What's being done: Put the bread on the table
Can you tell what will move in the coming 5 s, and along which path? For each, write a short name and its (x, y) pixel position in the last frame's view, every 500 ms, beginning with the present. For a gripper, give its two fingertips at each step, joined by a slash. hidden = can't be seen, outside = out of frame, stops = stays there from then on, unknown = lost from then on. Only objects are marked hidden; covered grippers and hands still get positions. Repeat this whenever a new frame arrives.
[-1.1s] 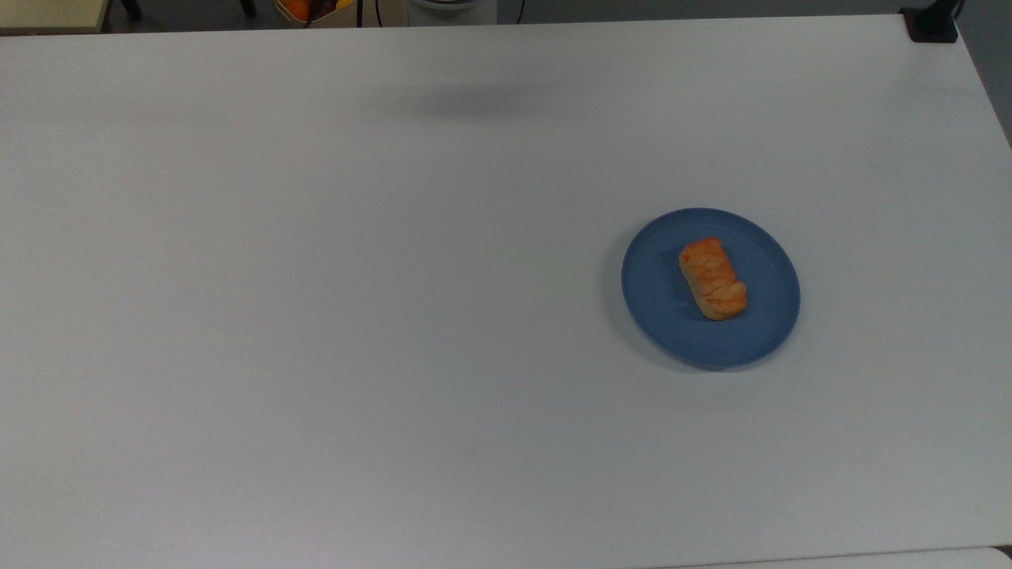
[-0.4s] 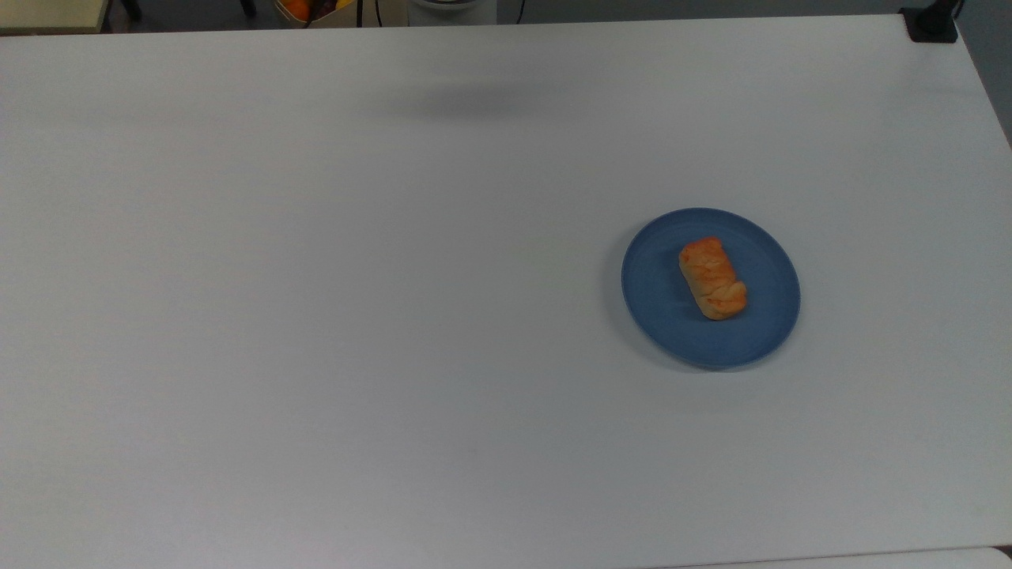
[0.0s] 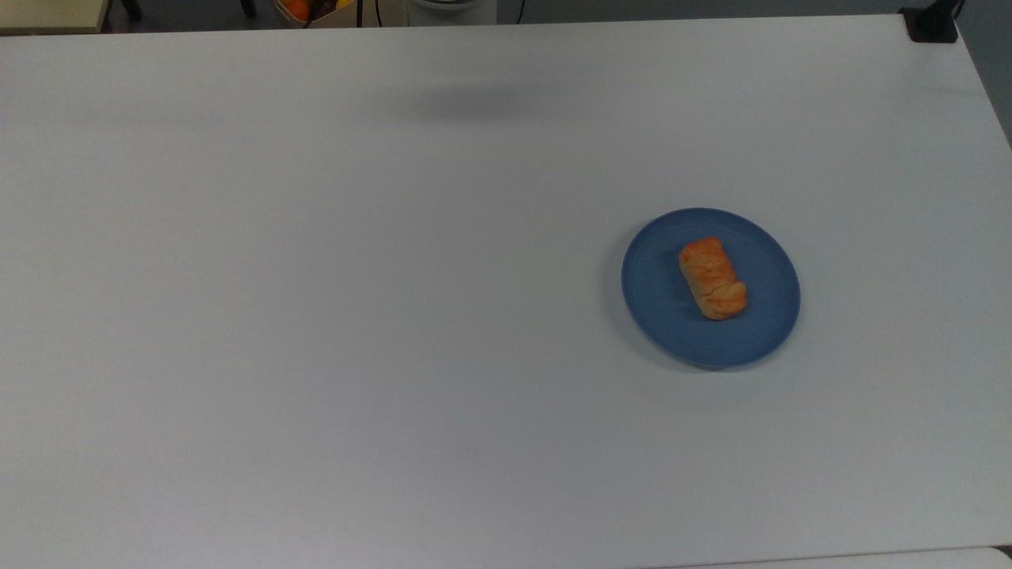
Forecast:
golden-brown bread roll: (713, 278) (713, 278) (713, 278) (713, 278) (713, 278) (713, 278) (714, 278) (718, 279) (716, 264) (702, 216) (637, 192)
gripper: outside (367, 4)/(455, 7) (519, 47)/(601, 42) (618, 115)/(693, 104) (673, 205)/(746, 195) (691, 270)/(758, 257) (688, 291)/(750, 278) (712, 294)/(731, 291) (724, 287)/(733, 285) (702, 226)/(712, 225) (638, 202)/(649, 201)

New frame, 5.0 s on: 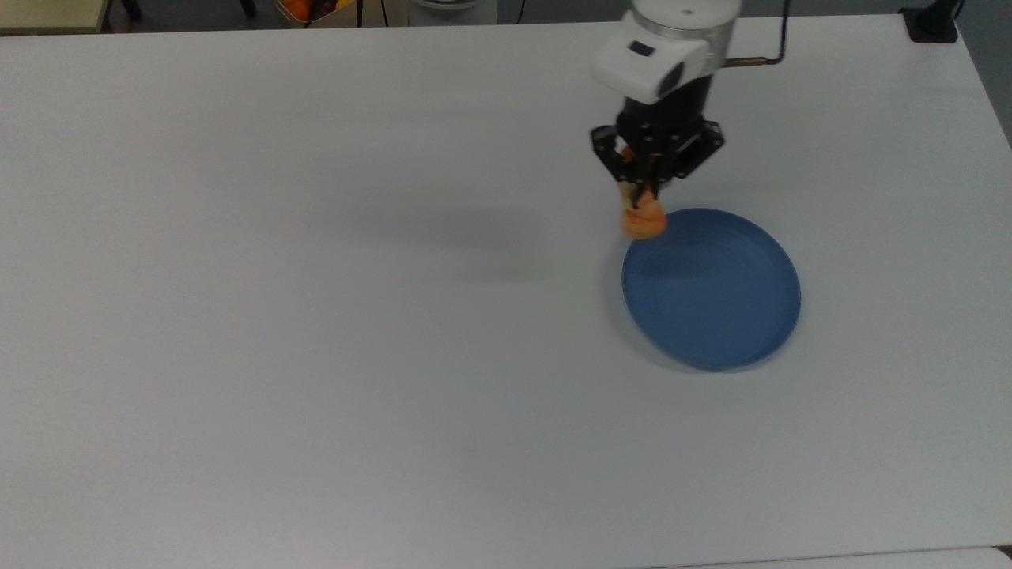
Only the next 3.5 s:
golden-brown bread roll: (640, 193) (506, 134) (473, 102) (472, 107) (466, 123) (476, 119) stops
gripper: (641, 202)/(652, 202) (499, 137)/(509, 137) (468, 105)/(475, 105) (468, 111)/(474, 111) (448, 127)/(471, 127) (427, 112)/(486, 115) (419, 101)/(484, 105) (373, 48)/(452, 54)

